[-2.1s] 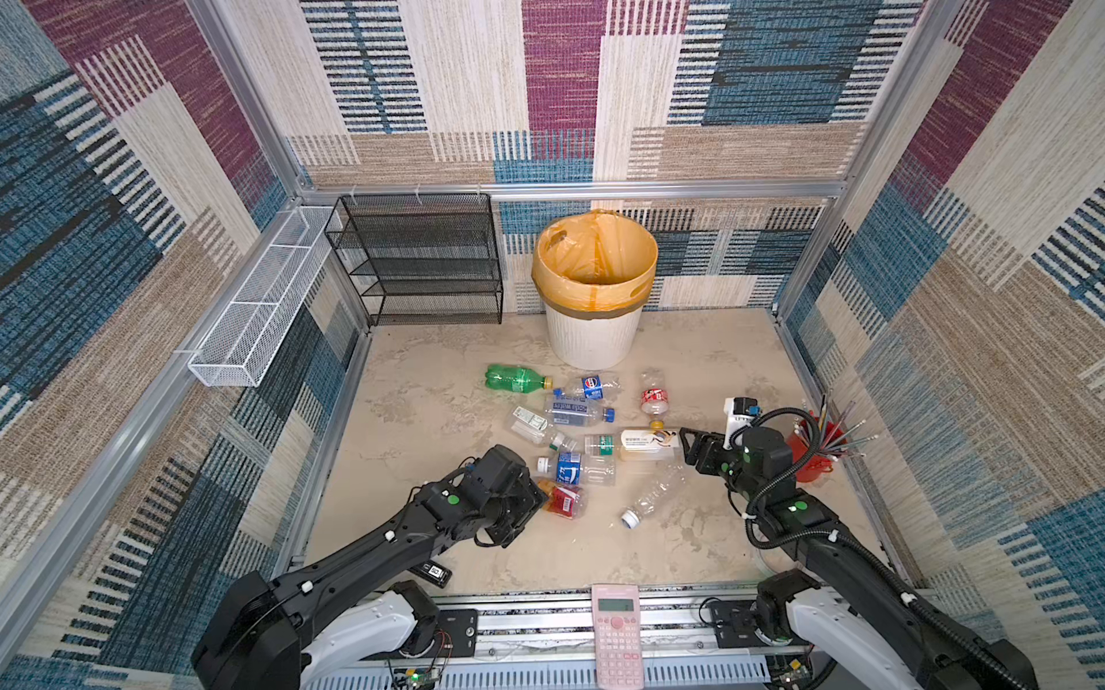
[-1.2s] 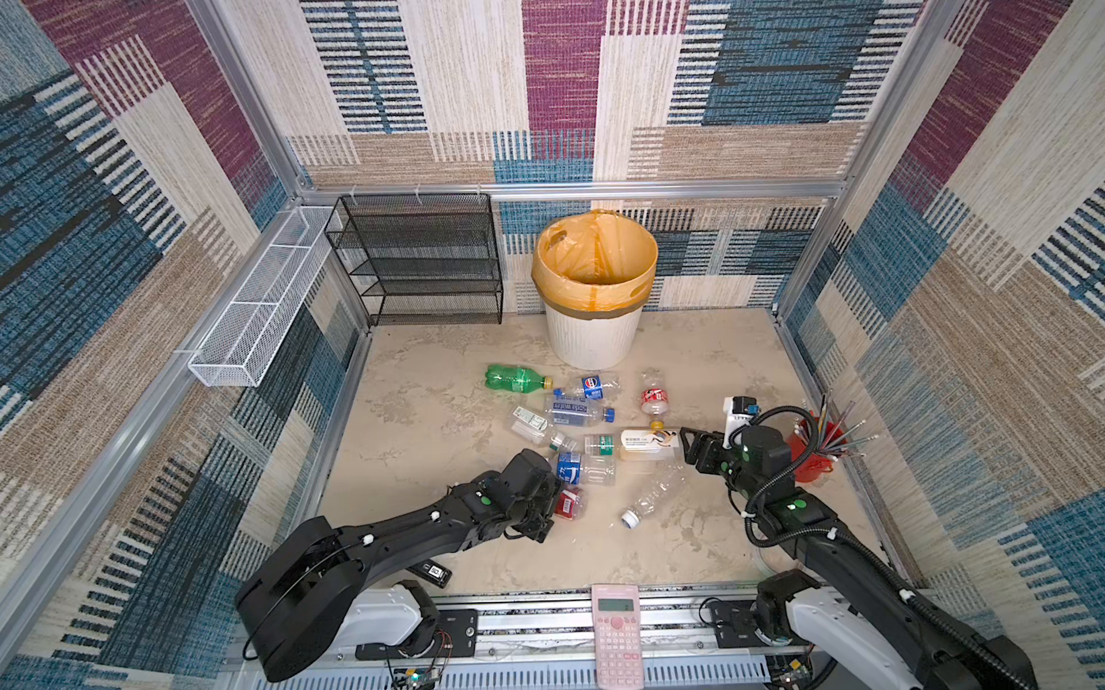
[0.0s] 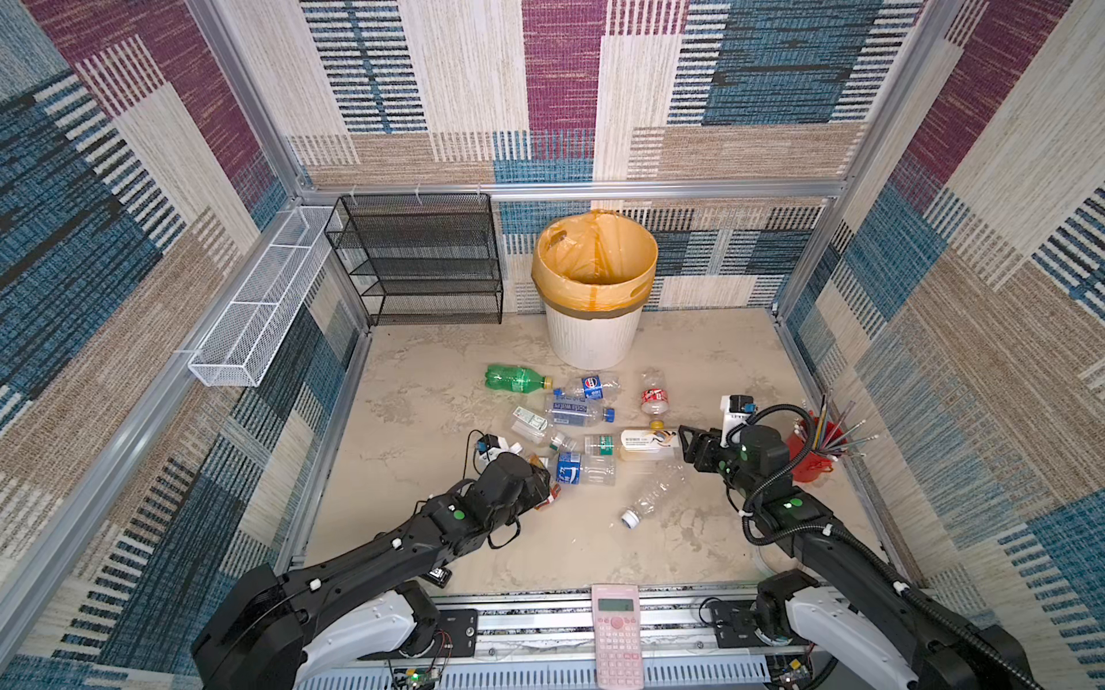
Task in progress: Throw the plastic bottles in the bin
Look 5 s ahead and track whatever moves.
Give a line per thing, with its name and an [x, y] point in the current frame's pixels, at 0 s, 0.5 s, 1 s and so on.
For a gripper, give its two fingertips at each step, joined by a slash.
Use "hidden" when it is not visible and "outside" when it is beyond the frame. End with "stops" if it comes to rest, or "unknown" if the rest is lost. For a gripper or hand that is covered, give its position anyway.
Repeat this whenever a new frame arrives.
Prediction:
amber tea bottle with red label: [540, 481] [525, 450] [552, 421] [580, 392] [608, 362] [650, 373] [665, 367] [667, 366] stops
red-label bottle with yellow cap: [654, 397] [654, 397] [654, 397] [654, 397] [654, 397] [674, 406] [679, 413] [683, 410] stops
left gripper: [533, 469]/[551, 490] [513, 452]/[535, 462] [516, 378]/[547, 390] [520, 304]/[559, 317] [523, 229]/[572, 245] [511, 334]/[551, 345] [497, 389]/[534, 395] [495, 408]/[531, 414] stops
right gripper: [679, 428]/[685, 457] [680, 421]/[687, 454] [680, 417]/[688, 450] [680, 413]/[688, 446] [680, 409]/[689, 442] [676, 408]/[683, 435] [682, 400]/[687, 423] [684, 371]/[683, 392] [671, 352]/[668, 375] stops

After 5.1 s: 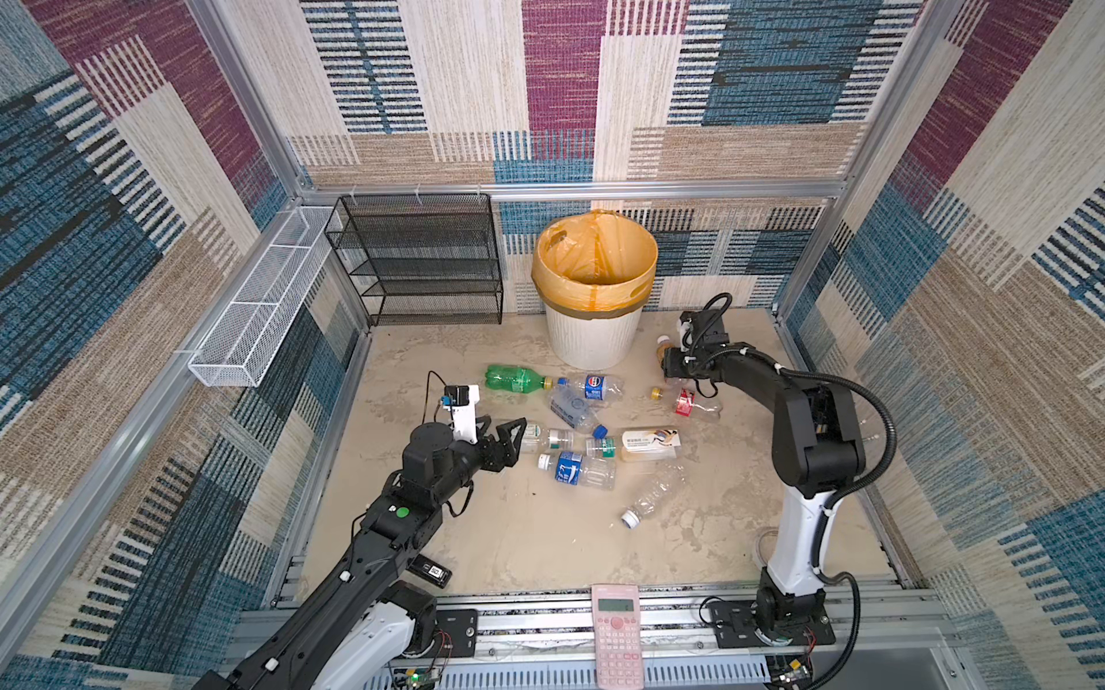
amber tea bottle with red label: [672, 357] [686, 368] [694, 409] [679, 339] [625, 200] hidden hidden hidden hidden hidden hidden
left gripper: [490, 416]/[525, 419] [491, 418]/[525, 421] [492, 418]/[527, 422] [493, 414]/[527, 418] [488, 409]/[523, 413] [486, 410]/[520, 414] [488, 423]/[518, 424] [502, 423]/[519, 437] [521, 428]/[504, 462] [532, 419]/[513, 467] [533, 416]/[516, 466]
right gripper: [668, 350]/[665, 374] [675, 374]/[701, 372] [683, 421]/[713, 414] [668, 344]/[701, 338] [627, 193]/[663, 187] [647, 254]/[677, 257] [656, 372]/[671, 394] [665, 416]/[672, 444] [668, 421]/[675, 450] stops

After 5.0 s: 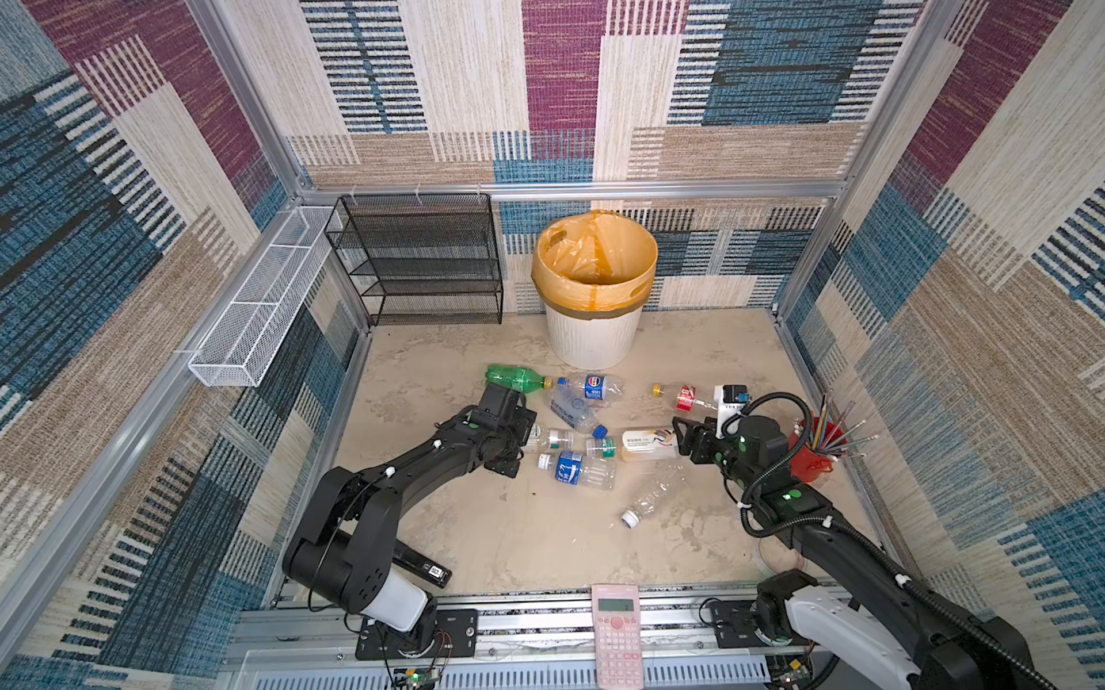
clear bottle with pale label: [525, 436] [525, 438] [526, 442] [518, 430] [506, 407] [501, 404] [495, 405] [511, 286] [563, 255] [578, 262] [578, 265]
blue-label bottle with white cap: [578, 469] [578, 469] [578, 490] [580, 528] [582, 571] [582, 557] [582, 542] [579, 530] stops
left gripper: [533, 416]/[516, 466] [532, 417]/[518, 463] [525, 422]/[510, 463] [505, 417]/[507, 439] [482, 404]/[511, 398] [478, 400]/[511, 397] [471, 407]/[511, 407] [486, 291]/[528, 291] [537, 183]/[580, 196] [515, 224]/[559, 252] [495, 321]/[534, 340]

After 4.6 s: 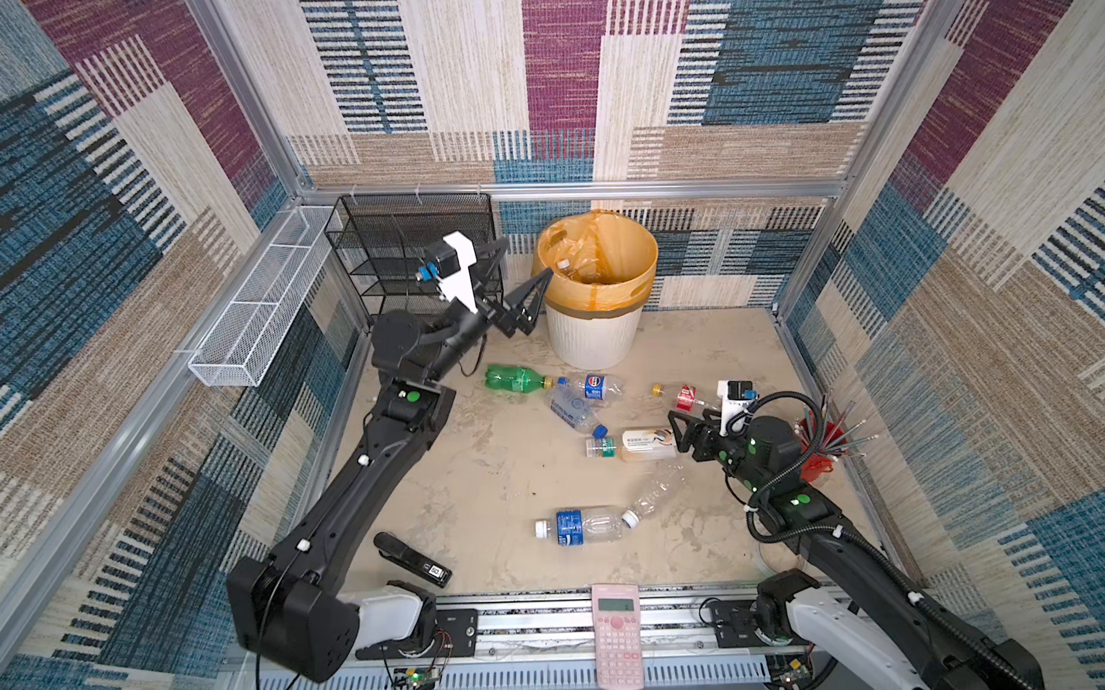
clear unlabelled bottle with white cap: [651, 499] [651, 499] [651, 499] [651, 499] [651, 499] [659, 501] [670, 498] [680, 471] [693, 430] [699, 383] [663, 266]
left gripper: [506, 240]/[551, 271] [492, 341]/[530, 357] [482, 406]/[516, 412] [478, 416]/[511, 419] [475, 426]/[506, 426] [475, 427]/[506, 427] [475, 427]/[506, 427] [475, 425]/[506, 425] [475, 422]/[506, 422] [473, 420]/[505, 419] [466, 416]/[499, 413]
right gripper: [670, 412]/[680, 447] [676, 419]/[685, 447] [675, 432]/[686, 457] [662, 456]/[683, 481] [649, 480]/[680, 505] [649, 479]/[680, 506] [661, 474]/[690, 503] [674, 456]/[702, 475] [684, 432]/[714, 430] [682, 392]/[715, 391] [647, 256]/[694, 250]

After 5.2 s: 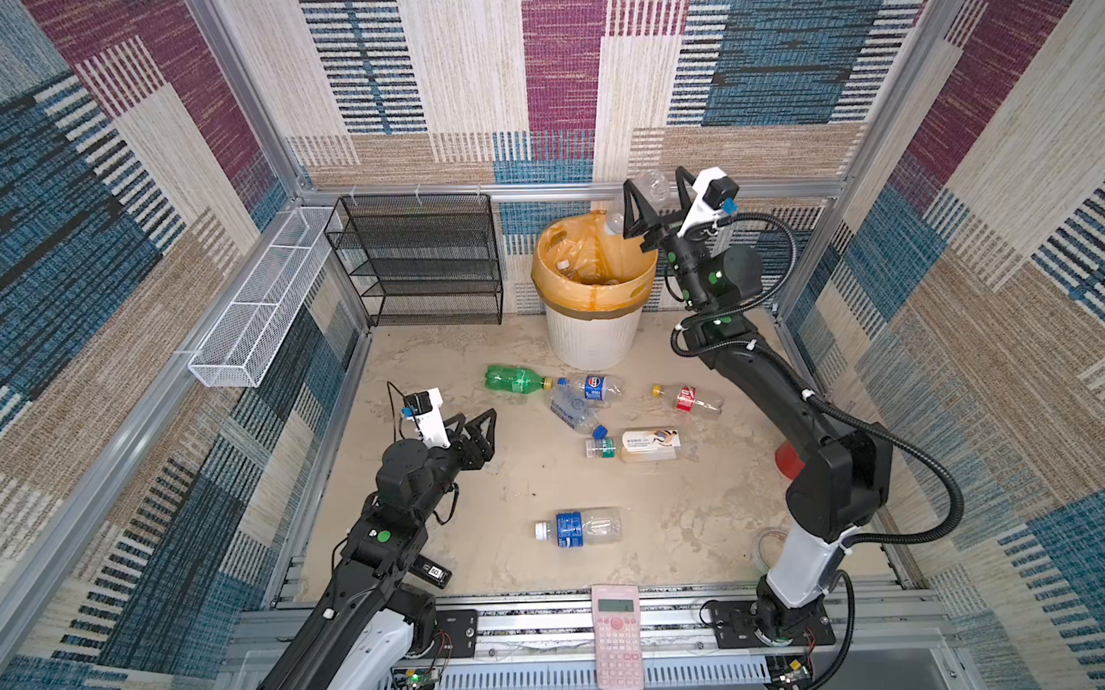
blue-label bottle with white cap: [578, 526] [578, 526] [578, 526] [578, 526] [578, 526] [578, 526] [578, 526] [578, 526] [578, 524] [568, 511] [558, 482]
left gripper: [463, 414]/[495, 411] [465, 417]/[498, 413] [474, 426]/[507, 421] [511, 459]/[538, 446] [541, 484]/[561, 476] [559, 496]/[572, 514] [577, 507]/[584, 552] [587, 505]/[592, 549] [587, 505]/[592, 542] [573, 493]/[580, 531] [554, 471]/[572, 499]
right gripper: [627, 181]/[680, 169] [643, 285]/[671, 297] [657, 378]/[664, 408] [662, 430]/[671, 458] [665, 461]/[676, 489] [667, 463]/[677, 491] [668, 464]/[679, 493] [668, 464]/[679, 493] [670, 461]/[680, 492] [672, 457]/[682, 488] [670, 452]/[681, 482]

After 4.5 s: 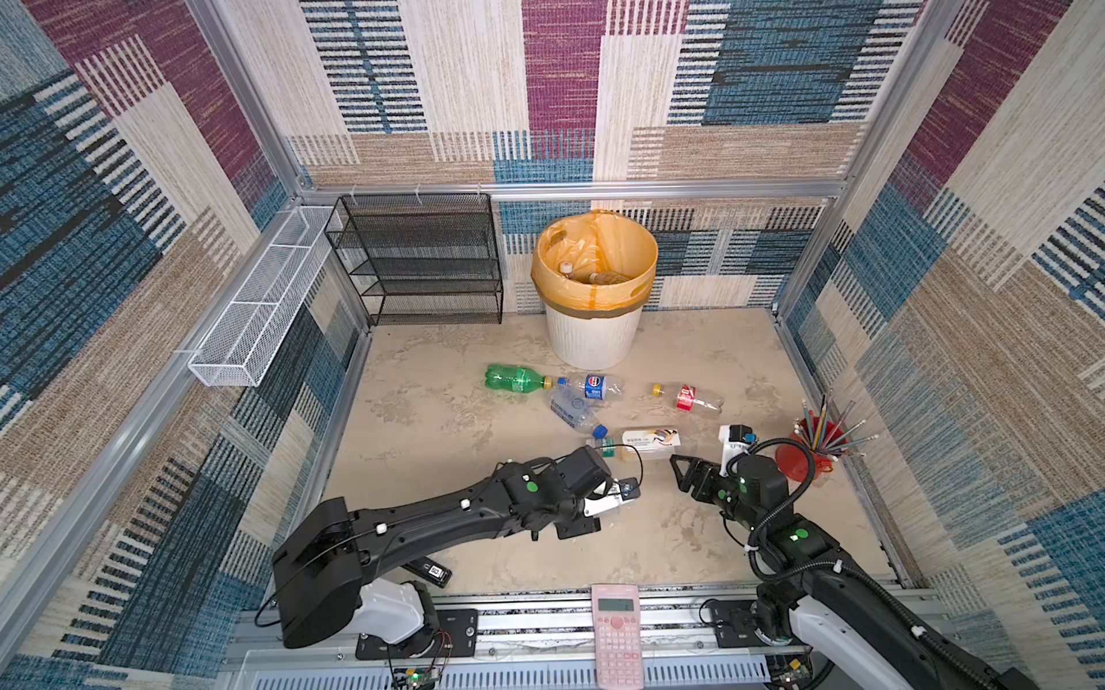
blue-label bottle with white cap: [568, 511] [558, 482] [548, 453] [539, 420] [553, 274] hidden [589, 271] stops
left gripper: [573, 493]/[580, 531] [554, 471]/[572, 499] [534, 448]/[564, 466] [515, 421]/[557, 430] [529, 277]/[575, 282] [581, 232]/[615, 238] [454, 216]/[520, 271] [478, 341]/[526, 371] [488, 404]/[527, 418] [486, 427]/[522, 435] [488, 431]/[523, 436]
right gripper: [672, 457]/[682, 488] [670, 452]/[681, 482] [669, 446]/[680, 476] [668, 442]/[679, 471] [670, 435]/[681, 467] [674, 431]/[685, 465] [671, 428]/[680, 459] [666, 425]/[673, 449] [661, 413]/[665, 436] [655, 409]/[654, 433] [647, 423]/[638, 447]

